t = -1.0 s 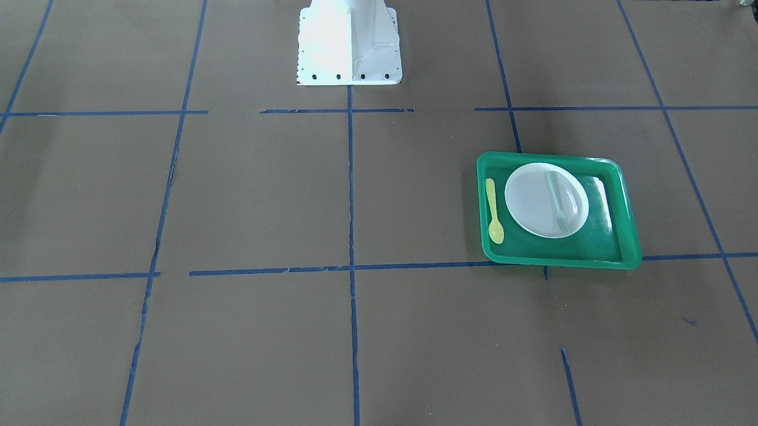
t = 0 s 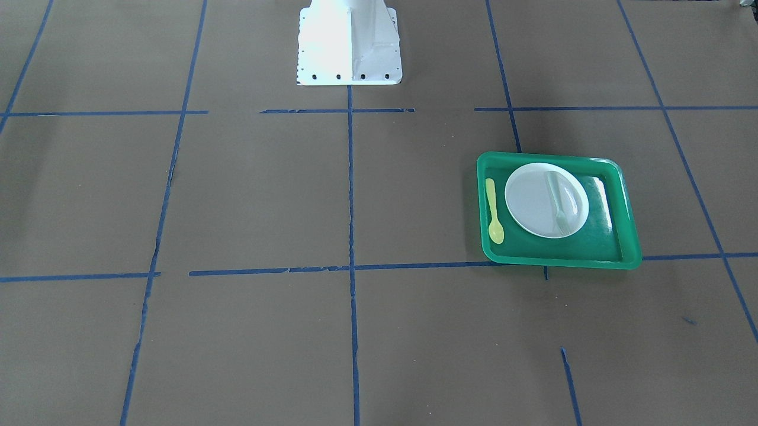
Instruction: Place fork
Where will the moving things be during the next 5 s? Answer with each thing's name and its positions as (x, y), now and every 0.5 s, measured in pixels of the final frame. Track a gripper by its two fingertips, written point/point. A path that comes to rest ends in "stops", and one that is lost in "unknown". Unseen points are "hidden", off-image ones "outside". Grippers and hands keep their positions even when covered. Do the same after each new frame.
pale green plastic fork: (557, 200) (557, 200) (557, 200) (557, 200) (557, 200) (557, 200) (557, 199) (557, 195) (557, 191) (586, 201) (592, 202)
robot's left gripper: outside (711, 165)/(668, 161) (626, 181)/(584, 178) (584, 196)/(545, 195) (574, 202)/(536, 200) (571, 203)/(537, 202) (566, 204)/(541, 203) (558, 203)/(548, 203) (557, 192)/(550, 191) (587, 200)/(580, 199) (604, 198)/(597, 197)

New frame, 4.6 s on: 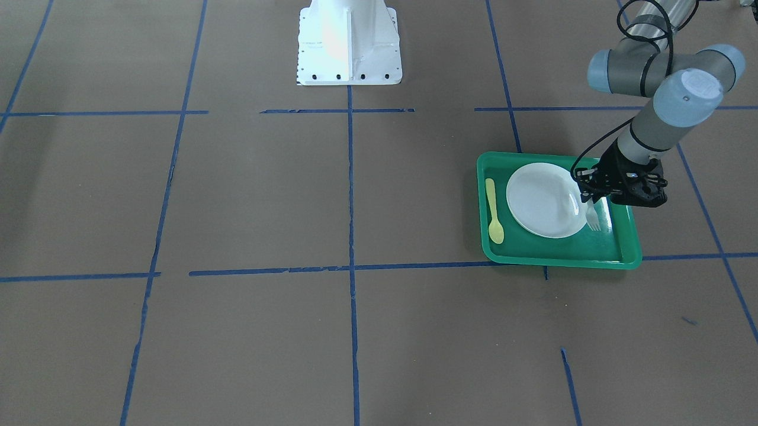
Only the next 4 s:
robot's left gripper: (590, 201)/(583, 200) (604, 198)/(598, 197) (614, 198)/(592, 195) (665, 202)/(621, 196) outside/(714, 178) outside outside stops

